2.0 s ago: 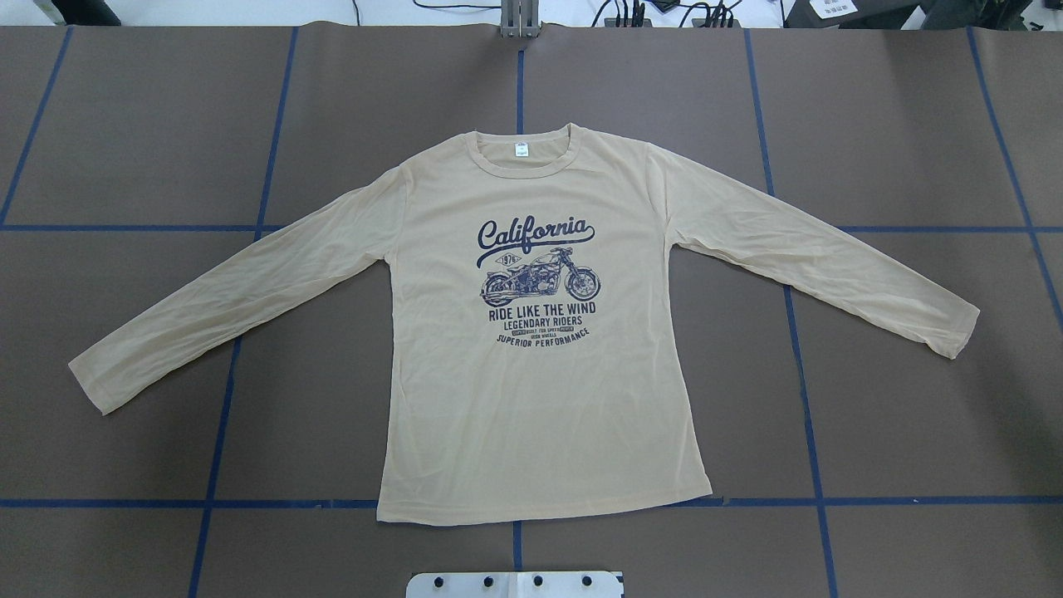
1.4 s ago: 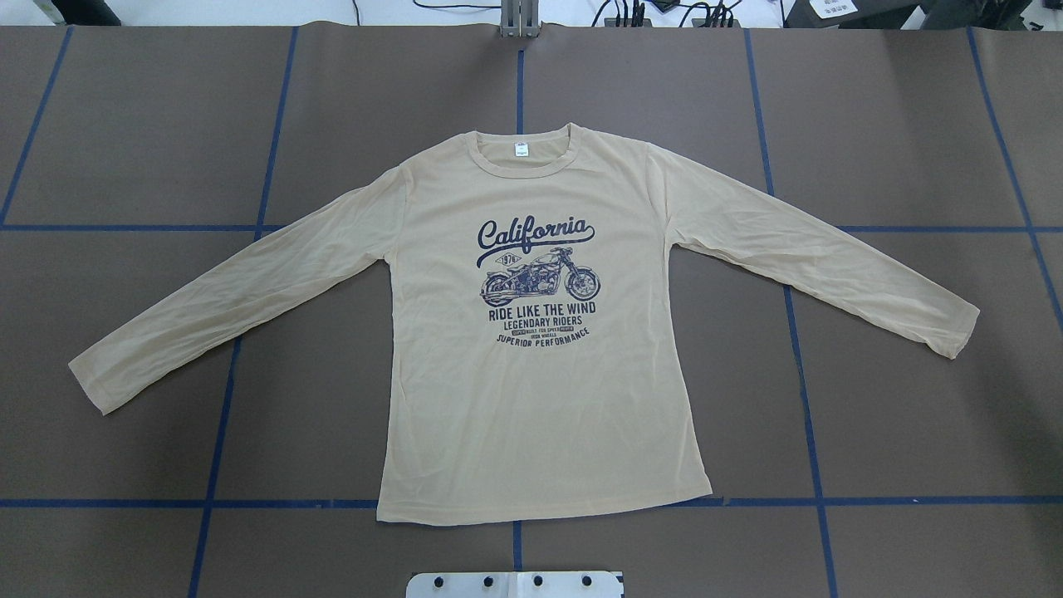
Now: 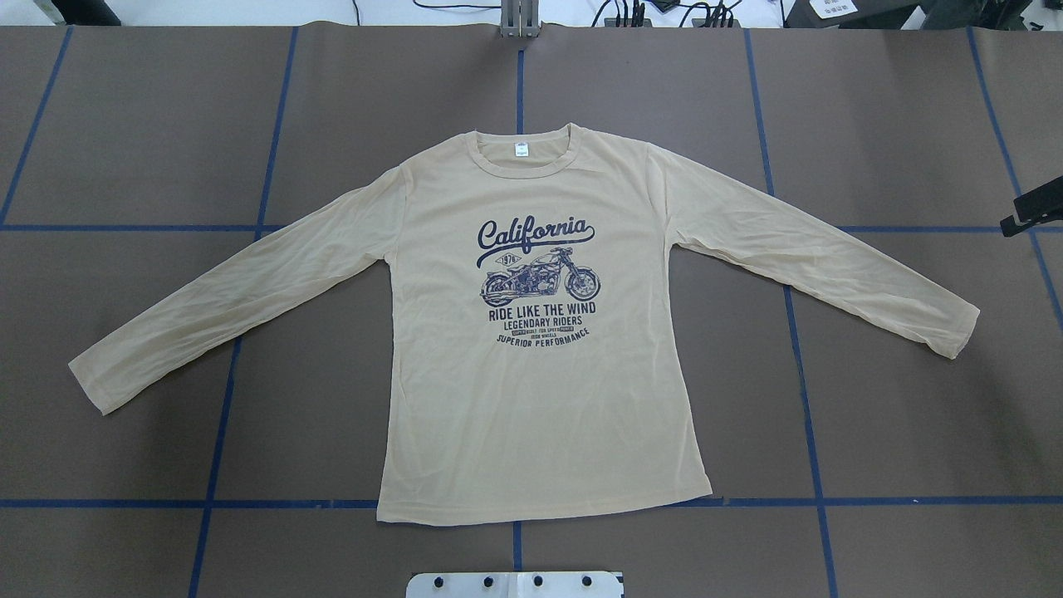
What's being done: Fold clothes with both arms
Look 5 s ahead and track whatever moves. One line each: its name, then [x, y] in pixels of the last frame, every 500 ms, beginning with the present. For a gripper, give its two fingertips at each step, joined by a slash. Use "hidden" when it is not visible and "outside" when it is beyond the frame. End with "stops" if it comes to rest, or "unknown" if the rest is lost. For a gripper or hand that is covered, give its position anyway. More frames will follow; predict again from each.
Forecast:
robot's right gripper: [1005, 230]/outside [990, 242]/[1054, 249] [982, 262]/[1039, 275] [966, 287]/[1016, 297] [948, 293]/[996, 301] [951, 300]/[996, 308] [957, 306]/[994, 312] [959, 309]/[996, 315] [965, 311]/[989, 316] [965, 304]/[965, 304] [943, 280]/[943, 280]

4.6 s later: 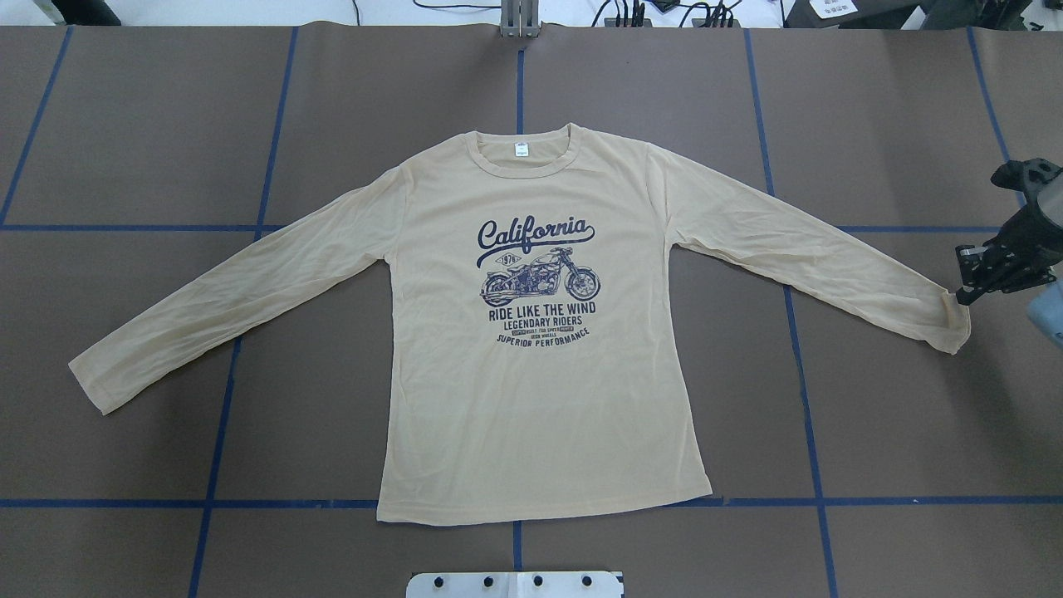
beige long-sleeve printed shirt: [530, 316] [527, 315] [521, 315] [510, 318] [500, 321] [495, 322] [492, 324] stops
robot's left gripper: outside outside outside outside outside outside outside outside outside outside [1, 263]/[47, 269]
robot's right gripper: [960, 300]/[960, 300] [934, 271]/[934, 271] [817, 217]/[817, 217] [657, 181]/[657, 181] [533, 142]/[533, 142] [445, 157]/[445, 157] [410, 183]/[410, 183] [387, 205]/[387, 205] [375, 214]/[376, 215] [347, 193]/[392, 210] [455, 191]/[507, 217]

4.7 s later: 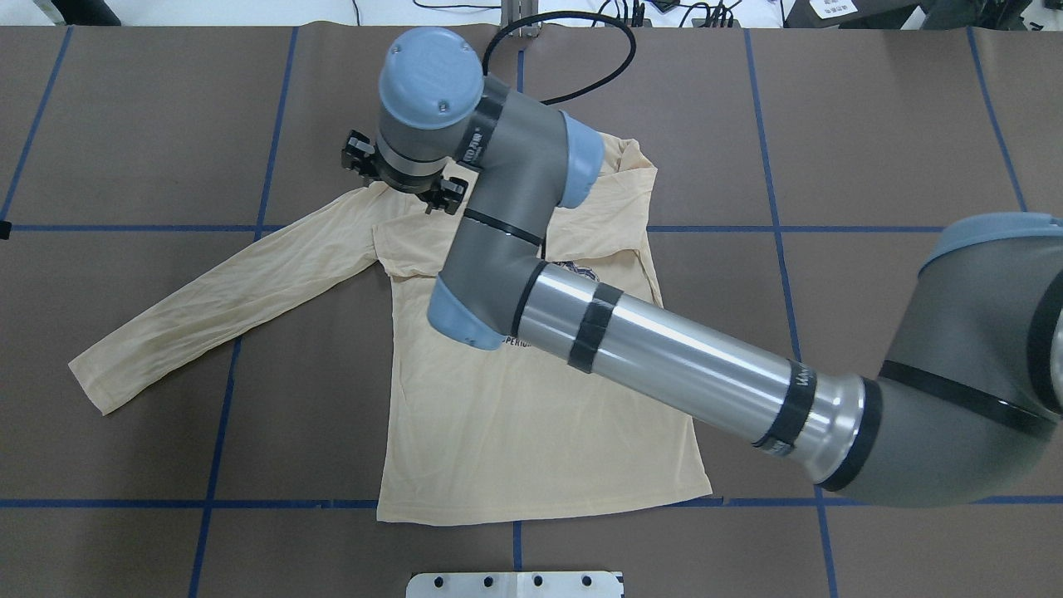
beige long-sleeve printed shirt: [487, 326] [487, 326] [487, 326] [487, 326] [487, 326] [487, 326] [487, 326] [487, 326] [490, 324] [502, 326] [516, 328]
robot's left gripper: outside/[8, 231] [13, 304]/[59, 307] [36, 351]/[73, 353] [51, 360]/[84, 361] [57, 354]/[88, 355] [66, 357]/[92, 359] [70, 361]/[94, 362] [82, 363]/[87, 363] [127, 337]/[127, 337] [284, 222]/[284, 222] [446, 175]/[446, 175]
robot's right gripper: [376, 185]/[432, 209] [535, 196]/[586, 223] [610, 201]/[660, 228] [622, 204]/[671, 230] [623, 204]/[672, 230] [623, 205]/[671, 230] [622, 206]/[671, 232] [622, 206]/[670, 232] [634, 200]/[681, 227] [687, 195]/[734, 219] [725, 192]/[772, 214]

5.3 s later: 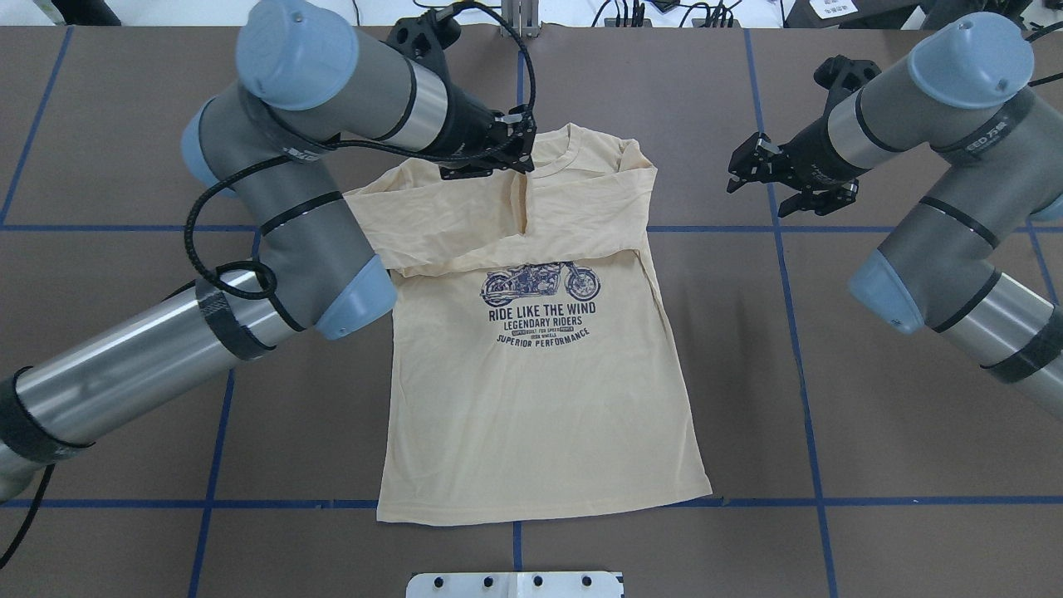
robot's left gripper: [525, 166]/[525, 166] [590, 188]/[591, 188] [614, 202]/[615, 202] [635, 211]/[635, 211] [641, 217]/[643, 216] [610, 225]/[660, 207] [485, 244]/[541, 223] [443, 270]/[498, 249] [421, 279]/[476, 258] stops
robot's right gripper: [730, 188]/[777, 211] [732, 188]/[779, 210] [740, 194]/[787, 216] [744, 196]/[790, 218] [743, 197]/[790, 219] [731, 203]/[781, 226] [675, 267]/[726, 294] [674, 362]/[724, 392] [676, 416]/[721, 449] [678, 462]/[715, 490] [692, 475]/[727, 501]

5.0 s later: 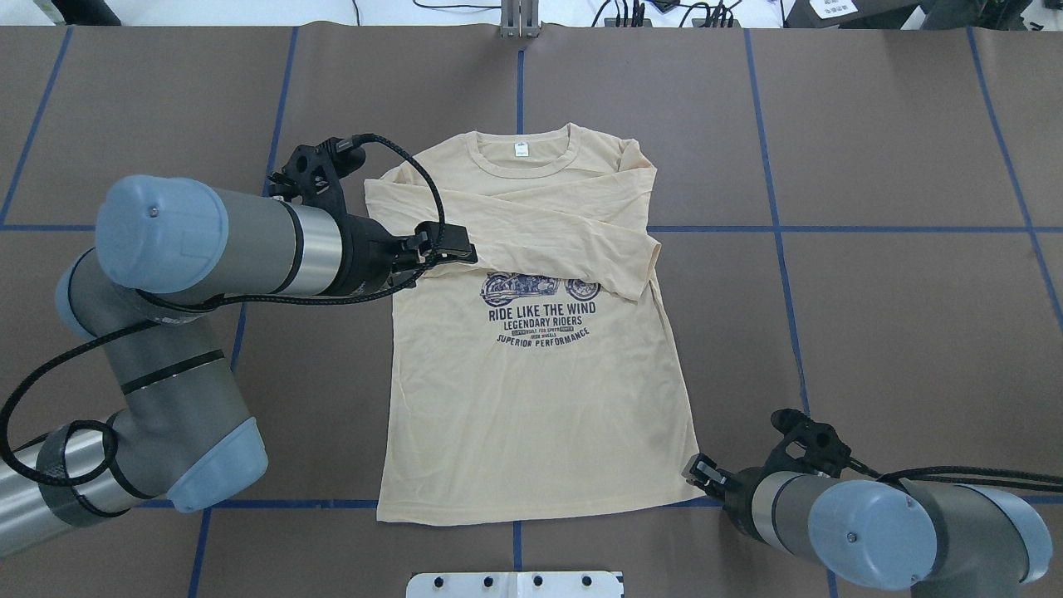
robot's left gripper: [416, 277]/[473, 255] [410, 279]/[467, 257] [408, 282]/[464, 260] [407, 281]/[464, 259] [404, 282]/[460, 260] [394, 287]/[451, 265] [340, 371]/[397, 350] [350, 478]/[407, 452] [355, 523]/[406, 501] [362, 538]/[403, 522] [367, 540]/[404, 525]
robot's right gripper: [692, 475]/[727, 501] [693, 475]/[727, 499] [691, 479]/[724, 503] [691, 483]/[721, 504] [701, 491]/[702, 492] [705, 490]/[705, 490] [714, 518]/[714, 518] [724, 529]/[724, 529] stops

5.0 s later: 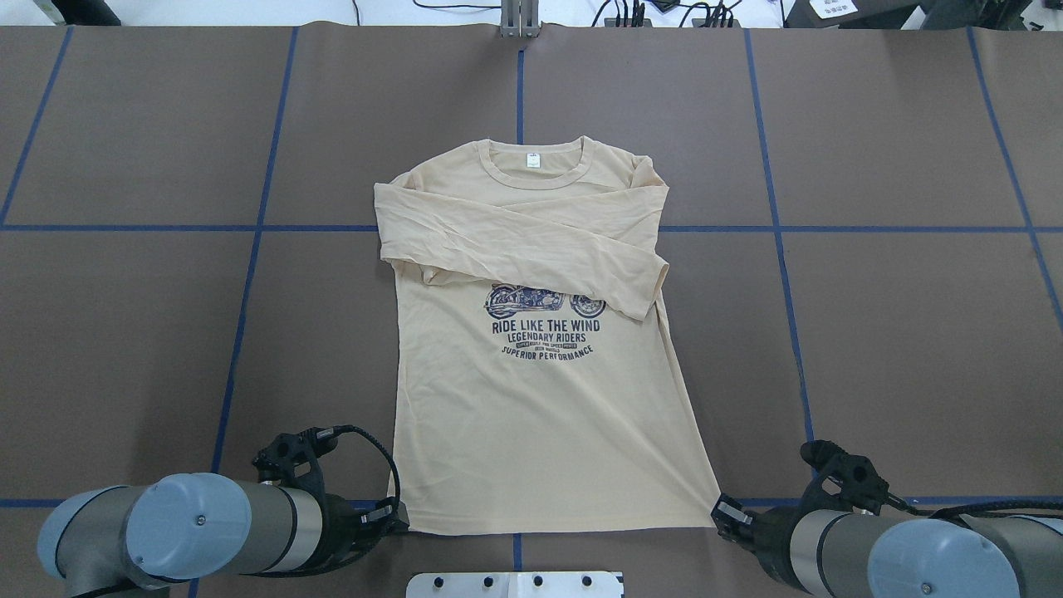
beige long-sleeve printed shirt: [538, 344] [538, 344] [538, 344] [538, 343] [537, 338] [533, 306] [528, 265] [526, 250] [525, 242] [525, 237] [525, 233]
robot's left gripper: [368, 539]/[405, 525] [372, 538]/[405, 525] [379, 532]/[400, 523] [392, 514]/[393, 514] [402, 509]/[403, 508] [385, 427]/[386, 427] [373, 282]/[373, 281] [367, 229]/[367, 229] [370, 186]/[371, 186] [379, 170]/[379, 170] [379, 172]/[379, 172]
robot's right gripper: [725, 528]/[725, 528] [725, 528]/[725, 528] [726, 528]/[726, 528] [726, 528]/[726, 528] [724, 519]/[724, 519] [723, 436]/[723, 436] [680, 297]/[680, 297] [670, 194]/[670, 194] [662, 143]/[662, 143] [663, 134]/[663, 134] [655, 146]/[655, 146]

